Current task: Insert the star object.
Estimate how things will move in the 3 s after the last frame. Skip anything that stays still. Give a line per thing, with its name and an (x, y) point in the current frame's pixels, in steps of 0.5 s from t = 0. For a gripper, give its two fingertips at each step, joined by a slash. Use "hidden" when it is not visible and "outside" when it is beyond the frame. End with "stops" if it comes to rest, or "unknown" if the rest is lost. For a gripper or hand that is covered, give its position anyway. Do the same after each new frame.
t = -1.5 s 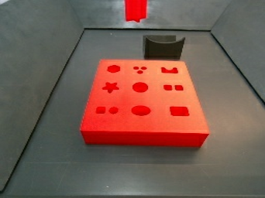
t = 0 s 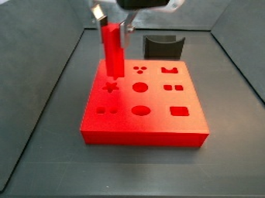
red star peg: (113, 51) (112, 57) (111, 62) (110, 67) (109, 68) (109, 69) (112, 81)
robot gripper: (104, 42)/(123, 47) (102, 47)/(122, 52) (101, 53)/(120, 58) (100, 58)/(119, 63) (99, 60)/(118, 65) (100, 61)/(118, 66) (103, 73)/(120, 77)

